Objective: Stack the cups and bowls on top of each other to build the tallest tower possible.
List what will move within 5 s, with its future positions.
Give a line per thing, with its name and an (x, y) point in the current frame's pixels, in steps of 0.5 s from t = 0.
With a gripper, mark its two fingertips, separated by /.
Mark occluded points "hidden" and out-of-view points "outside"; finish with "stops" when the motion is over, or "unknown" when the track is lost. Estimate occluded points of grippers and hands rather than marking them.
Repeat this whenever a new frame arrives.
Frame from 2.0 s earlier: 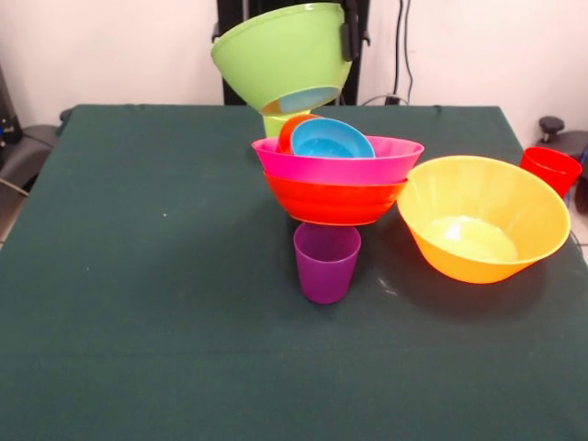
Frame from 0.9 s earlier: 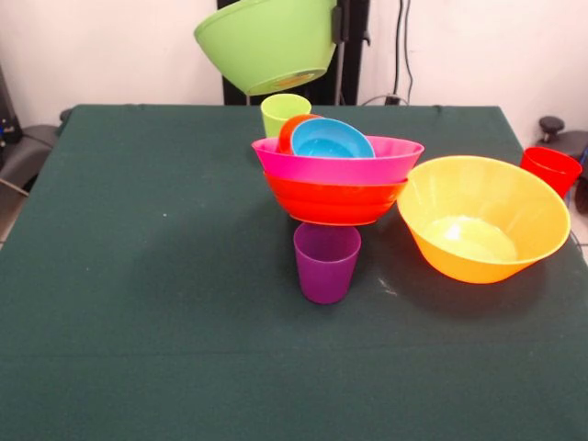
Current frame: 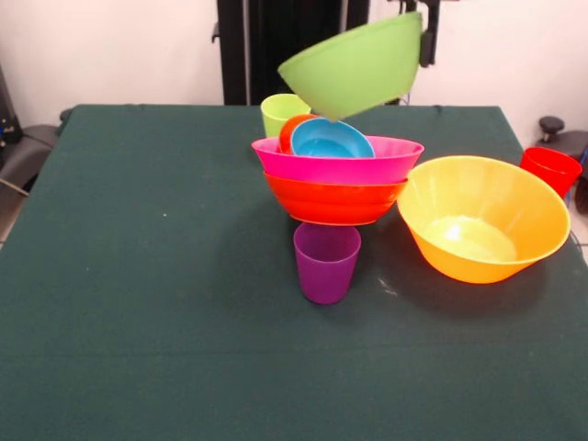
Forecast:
green bowl: (356, 67) (344, 100) (328, 119) (322, 128) (323, 129) (322, 132) (321, 132) (316, 131) stops
pink bowl: (337, 164) (337, 164) (336, 164) (316, 164) (316, 164) (317, 164) (316, 164) stops
orange ribbed bowl: (335, 195) (335, 195) (334, 195) (318, 196) (318, 196) (319, 196) (318, 196) stops
gripper: (422, 67)/(422, 67) (405, 101)/(405, 101) (386, 122)/(386, 122) (380, 131)/(380, 131) (379, 133)/(379, 133) (393, 135)/(359, 128) (402, 138)/(367, 131) (412, 102)/(375, 96) (413, 72)/(373, 66) (441, 92)/(399, 85) (478, 142)/(437, 136)

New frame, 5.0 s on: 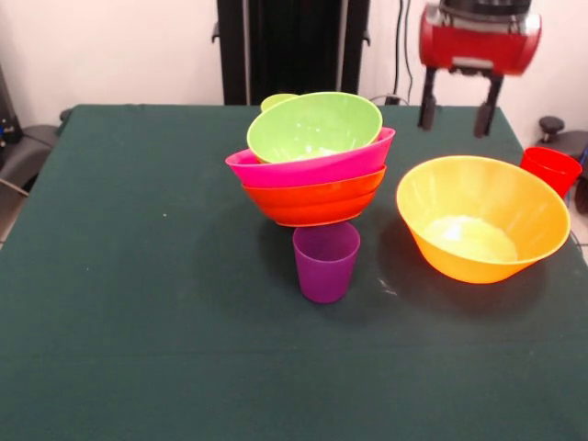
gripper: (477, 139)/(436, 134) (482, 188)/(443, 182) (490, 208)/(451, 201) (492, 206)/(452, 199) (493, 207)/(453, 200) (494, 209)/(453, 201) (498, 207)/(456, 199) (547, 202)/(502, 194) outside/(554, 189) outside/(551, 199) (567, 223)/(522, 213)

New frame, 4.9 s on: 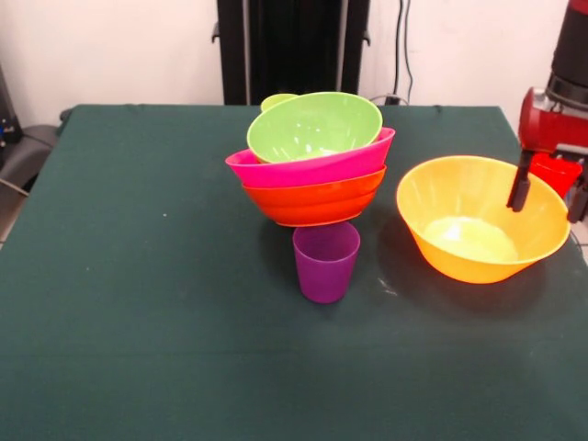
gripper: (578, 217)/(532, 208) (549, 230)/(507, 220) (563, 228)/(521, 218) outside/(562, 181) outside outside outside outside/(577, 133) outside/(561, 154) outside/(552, 167) (584, 185)/(543, 174)

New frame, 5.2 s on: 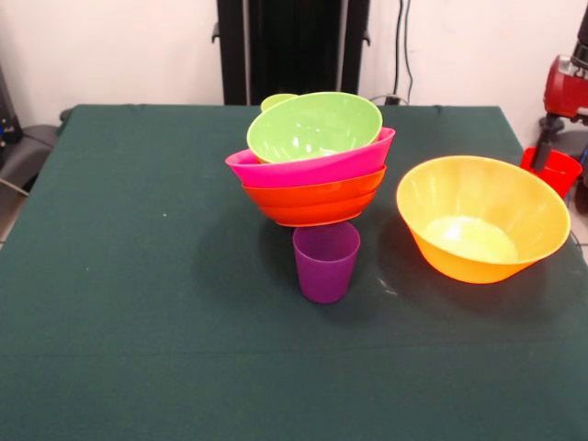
large yellow bowl: (482, 219) (482, 219) (482, 219) (482, 219) (482, 219) (482, 219) (481, 217) (478, 212) (472, 214) stops
gripper: outside/(549, 172) outside/(574, 162) outside/(576, 152) outside/(561, 145) outside/(558, 146) outside/(556, 155) (566, 187)/(534, 175) (563, 205)/(530, 193) (570, 202)/(537, 190) outside/(564, 163) outside

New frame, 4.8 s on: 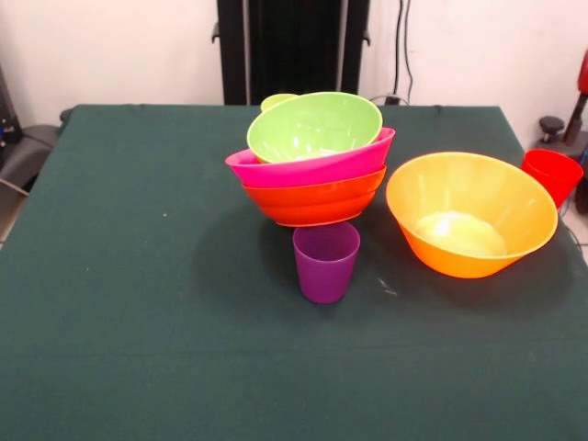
red cup: (548, 181) (548, 181) (548, 181) (548, 181) (548, 181) (548, 181) (545, 179) (543, 177) (543, 177) (542, 177) (535, 174)
gripper: outside/(579, 147) outside outside outside outside/(580, 148) outside/(562, 168) (573, 196)/(542, 183) (560, 205)/(530, 193) (567, 203)/(537, 190) (564, 206)/(534, 194) (552, 203)/(552, 203)

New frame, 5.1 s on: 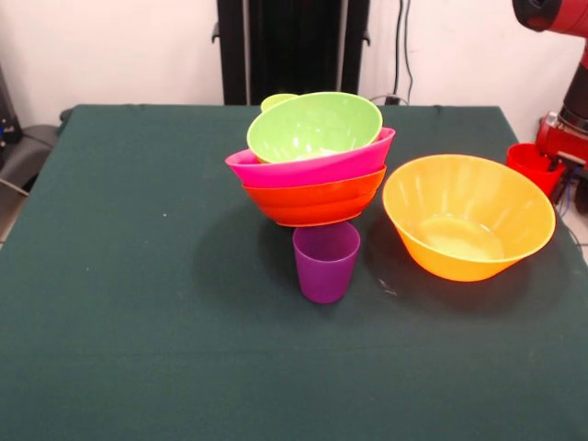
red cup: (533, 174) (535, 169) (543, 150) (561, 96) (532, 45) (415, 44) (382, 48) (403, 45) (399, 50) (371, 58) (353, 62)
gripper: (552, 203)/(552, 203) (552, 202)/(552, 202) (566, 177)/(566, 177) outside (568, 63)/(568, 63) (427, 68)/(427, 68) (399, 78)/(399, 78) (431, 72)/(431, 72) (427, 76)/(427, 76) (394, 87)/(394, 87) (377, 92)/(377, 92)

